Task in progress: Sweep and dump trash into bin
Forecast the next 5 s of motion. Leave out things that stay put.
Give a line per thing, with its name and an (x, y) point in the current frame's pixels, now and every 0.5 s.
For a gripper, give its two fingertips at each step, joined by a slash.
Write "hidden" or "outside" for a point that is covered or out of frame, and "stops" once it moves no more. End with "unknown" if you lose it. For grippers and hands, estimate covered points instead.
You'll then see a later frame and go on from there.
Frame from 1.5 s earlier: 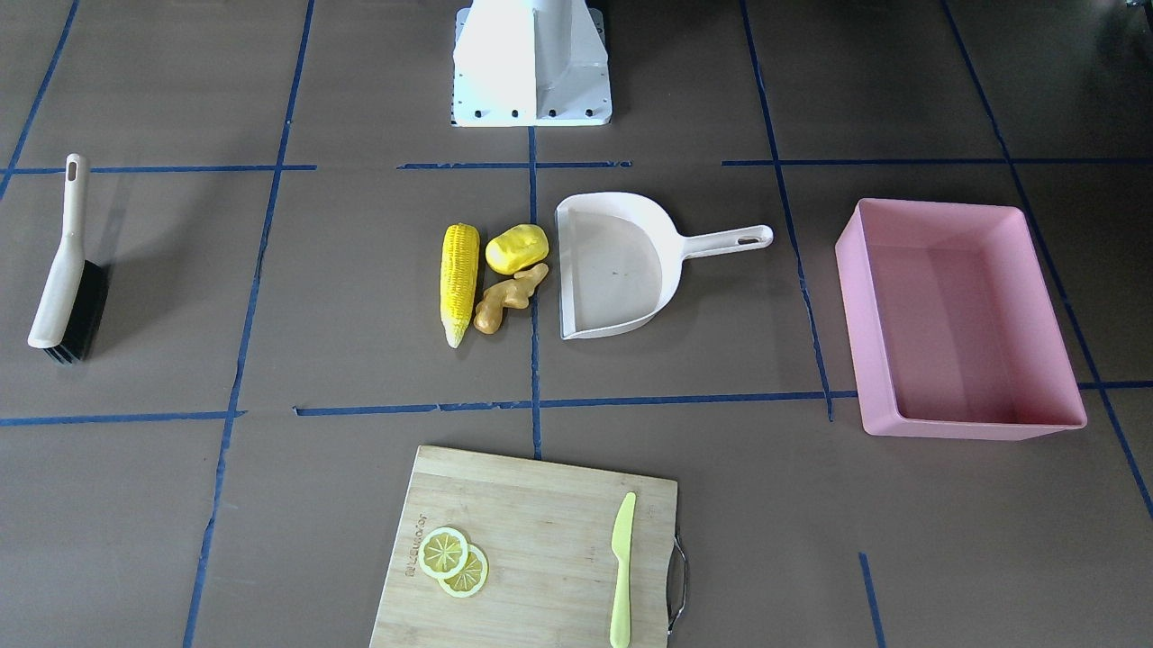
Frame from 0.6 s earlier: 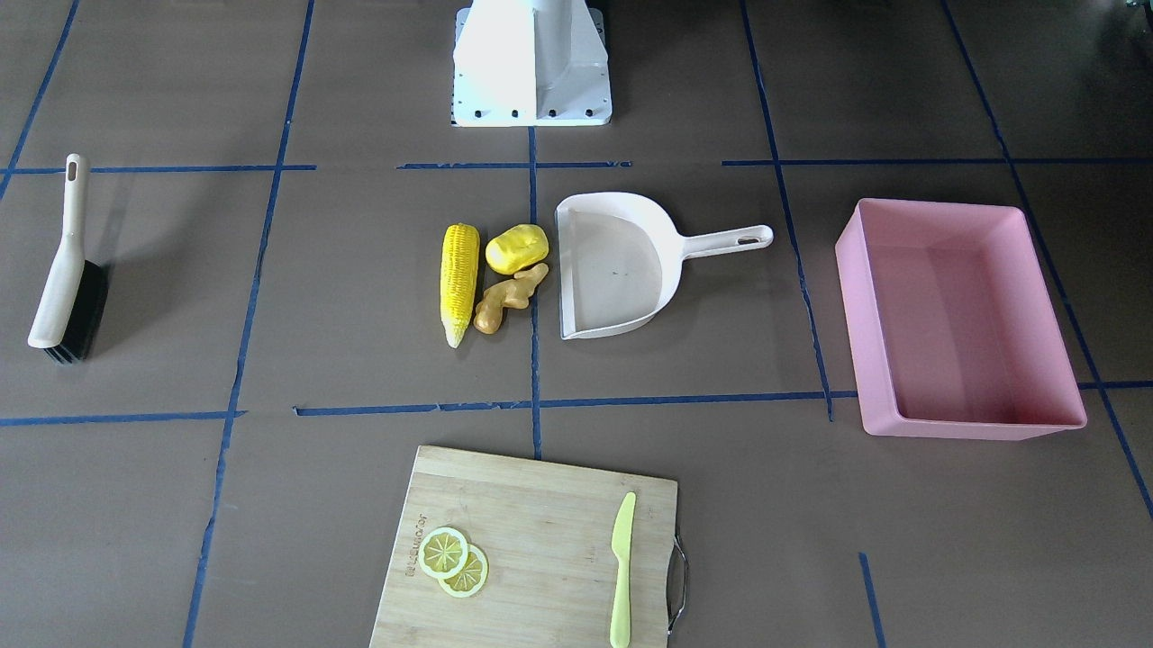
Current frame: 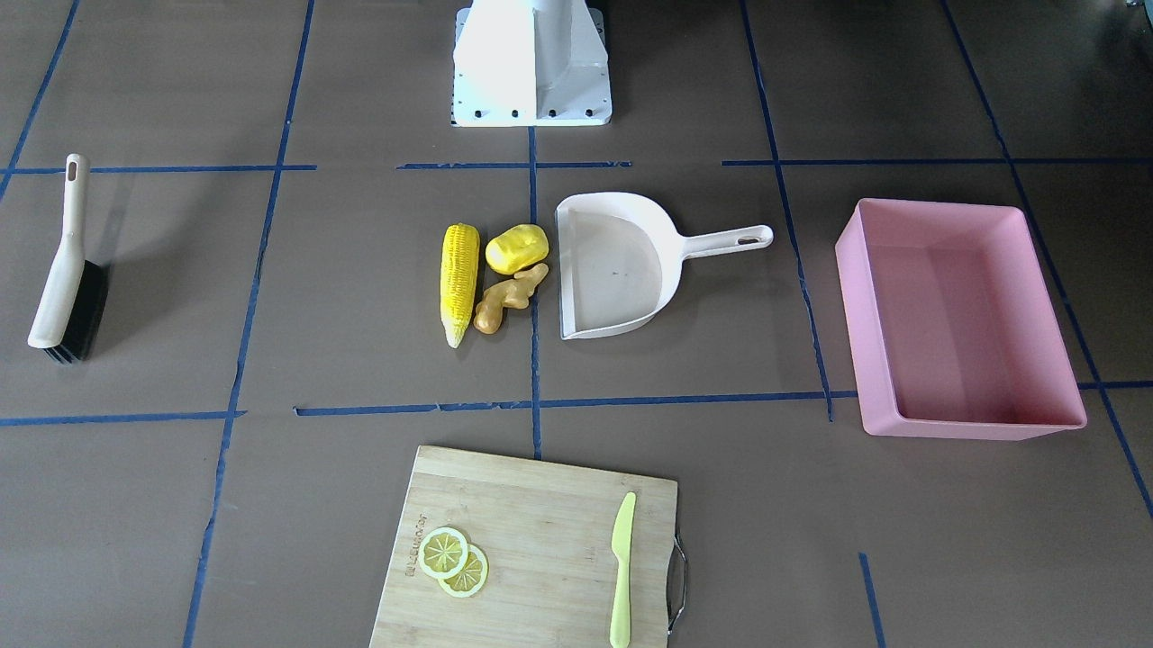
white brush with black bristles: (67, 279) (67, 279) (67, 279) (67, 279) (67, 279) (69, 278) (79, 276) (103, 270) (155, 261) (204, 258) (251, 257)
robot's left gripper: outside (1149, 224)/(1081, 196) (1044, 262)/(982, 217) (889, 256)/(844, 200) (814, 253)/(778, 195) (783, 254)/(751, 197) (763, 248)/(734, 193) (743, 253)/(726, 199) (728, 262)/(722, 209) (721, 270)/(717, 219) (716, 273)/(713, 223)
robot's right gripper: outside outside outside (56, 209)/outside (89, 202)/(29, 203) (106, 199)/(49, 200) (105, 200)/(62, 201) (118, 188)/(100, 190) (167, 174)/(149, 178) (219, 173)/(202, 177) (261, 168)/(244, 172)

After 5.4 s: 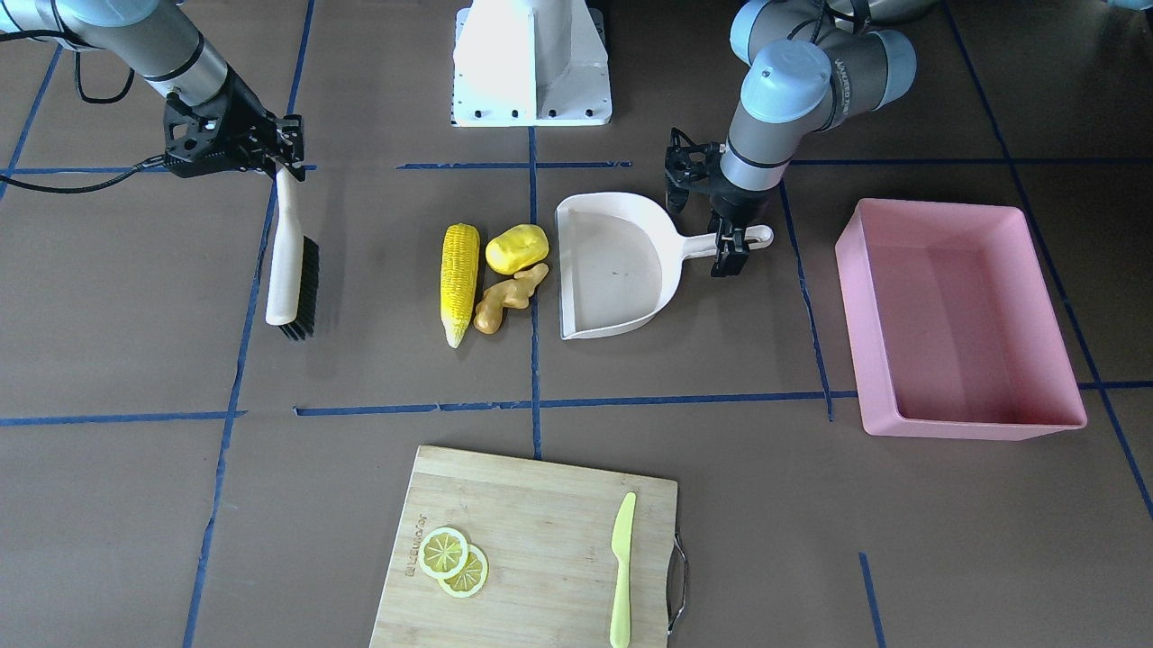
white brush with black bristles: (290, 263) (323, 254) (357, 245) (390, 236) (403, 234) (427, 238) (454, 243) (477, 239) (467, 229) (457, 219) (447, 209)
white dustpan: (631, 263) (631, 262) (631, 260) (631, 259) (619, 261) (607, 263) (596, 264) (576, 263) (569, 262) (561, 262) (554, 261)
yellow corn cob: (459, 283) (459, 283) (459, 283) (459, 283) (459, 283) (471, 283) (486, 281) (512, 272) stops
yellow lemon-like lump: (517, 248) (517, 248) (517, 248) (517, 248) (517, 248) (521, 243) (527, 237) (546, 234) stops
brown ginger root: (508, 297) (508, 297) (508, 297) (508, 297) (508, 297) (515, 297) (528, 297) (567, 299) (565, 295) (563, 291) (560, 286)
robot's left gripper: (719, 276)/(716, 232) (723, 270)/(721, 243) (724, 264)/(723, 247) (722, 266)/(721, 249) (709, 267)/(708, 250) (702, 273)/(701, 255) (688, 271)/(687, 254) (670, 266)/(668, 249) (664, 266)/(661, 248) (651, 266)/(649, 250) (644, 269)/(641, 252)
robot's right gripper: (301, 177)/(284, 180) (333, 171)/(316, 174) (370, 161)/(354, 163) (400, 153)/(383, 155) (407, 151)/(390, 153) (432, 158)/(415, 160) (456, 161)/(439, 163) (479, 157)/(462, 160) (492, 153)/(475, 155) (493, 140)/(475, 143) (465, 121)/(446, 122)

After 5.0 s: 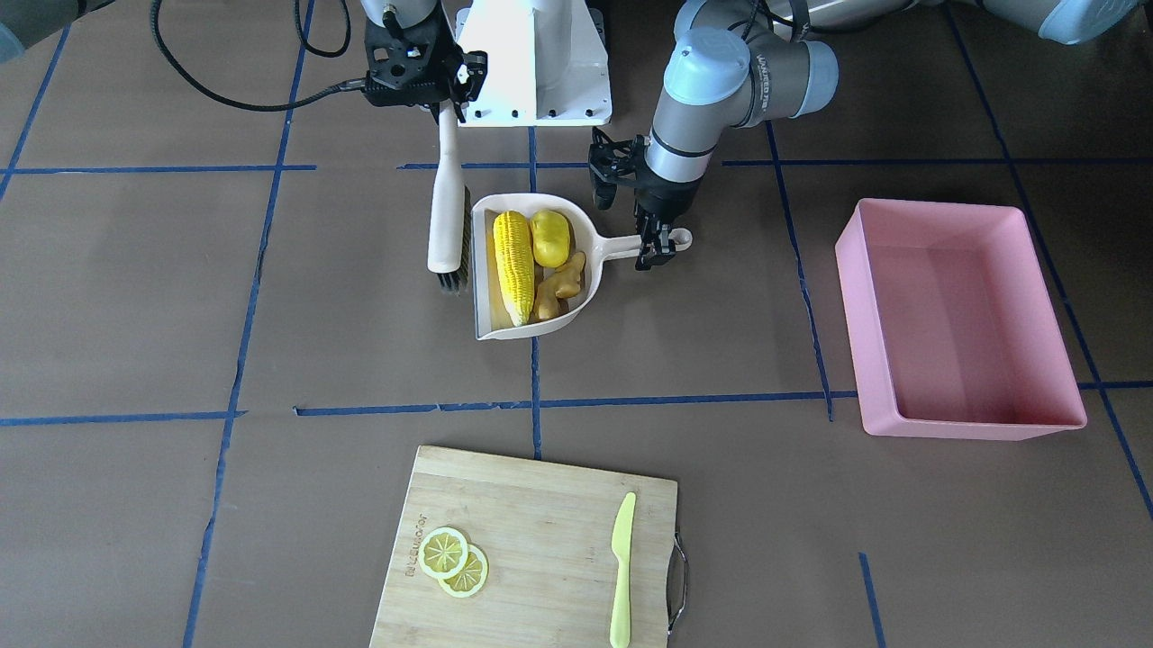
white brush with black bristles: (447, 209) (355, 223) (254, 240) (151, 257) (79, 267) (57, 264) (56, 260) (62, 257) (66, 255) stops
white dustpan: (553, 261) (551, 259) (686, 262) (839, 266) (967, 268) (1053, 267) (1085, 272) (1085, 276) (1062, 273) (1039, 269) (907, 256)
yellow corn cob: (515, 266) (515, 263) (654, 263) (811, 264) (944, 264) (1036, 263) (1000, 295) (929, 330) (909, 337) (889, 344) (885, 346)
yellow lemon-like lump: (550, 238) (551, 234) (680, 231) (825, 229) (953, 227) (1051, 228) (1063, 238) (1026, 247) (961, 248) (897, 250) (883, 250)
brown ginger root: (560, 286) (562, 285) (708, 287) (874, 290) (1013, 288) (1106, 278) (1107, 275) (1062, 287) (1003, 326) (944, 366) (931, 374)
robot's left gripper: (643, 269)/(640, 252) (645, 268)/(641, 251) (736, 259)/(727, 242) (913, 239)/(894, 221) (1096, 221)/(1073, 204) outside outside outside outside outside (1075, 249)/(1058, 231)
robot's right gripper: (462, 120)/(443, 122) (392, 127)/(371, 127) (288, 147)/(266, 146) (175, 165)/(151, 164) (105, 163)/(80, 163) (81, 159)/(55, 159) (84, 157)/(58, 156) (90, 153)/(65, 152) stops

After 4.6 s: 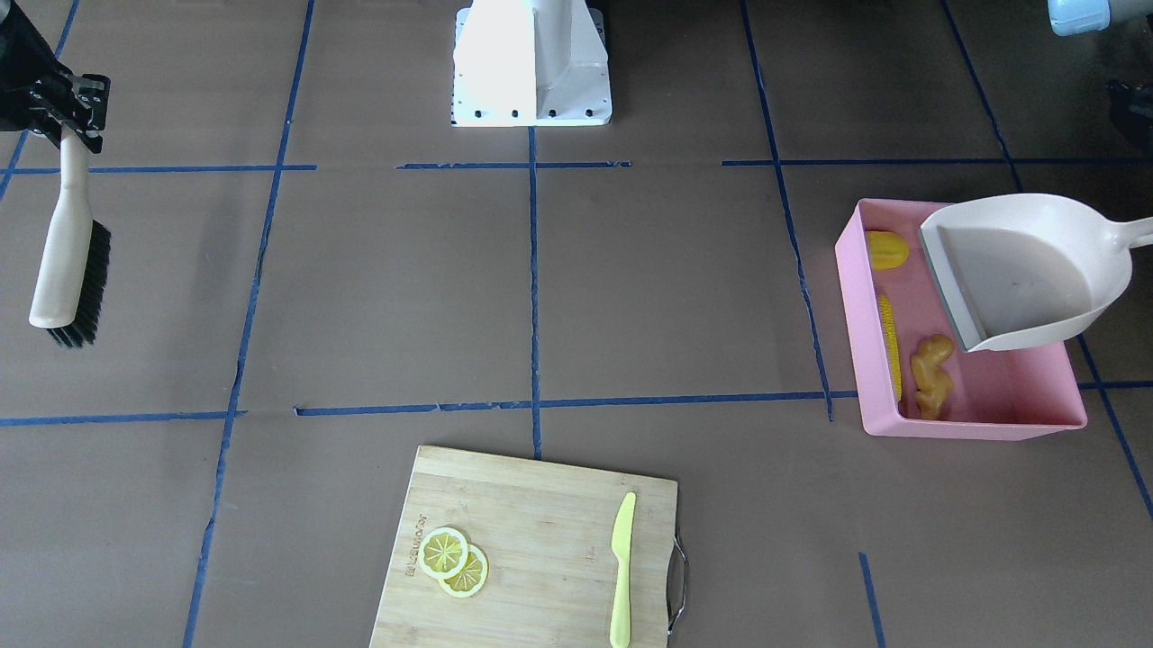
white brush with black bristles: (70, 252) (70, 252) (70, 252) (67, 253) (63, 256) (56, 264) (50, 271) (42, 279) (34, 288) stops
white dustpan: (1034, 268) (872, 253) (715, 238) (668, 250) (636, 258) (632, 260) stops
robot's left gripper: outside (1030, 251)/(1015, 232) (824, 253)/(821, 233) (749, 268)/(748, 249) (724, 266)/(723, 248) (718, 266)/(716, 248) (713, 274)/(710, 241) (759, 294)/(744, 243) (900, 305)/(863, 253) (992, 311)/(947, 259) (1029, 315)/(979, 264)
robot's right gripper: (96, 147)/(71, 147) (96, 146)/(71, 147) (96, 146)/(71, 146) (95, 147)/(70, 148) (90, 152)/(65, 151) (86, 153)/(62, 152) (78, 166)/(55, 166) (66, 188)/(44, 187) (55, 202)/(33, 203) (54, 205)/(34, 205) (62, 207)/(42, 208)

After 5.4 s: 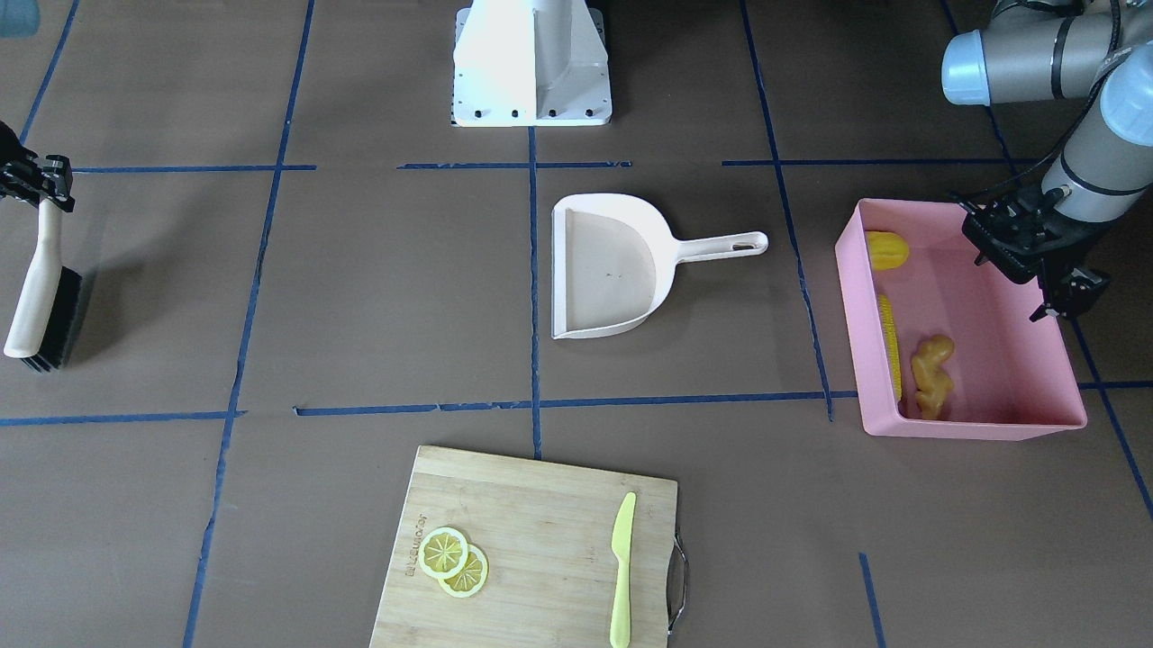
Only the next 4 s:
robot's left gripper: (1037, 316)/(985, 264) (1051, 322)/(998, 271) outside/(1091, 281) outside outside outside outside outside outside
robot's right gripper: (68, 206)/(49, 207) (74, 206)/(45, 206) (73, 202)/(5, 203) (15, 195)/outside outside outside outside outside outside

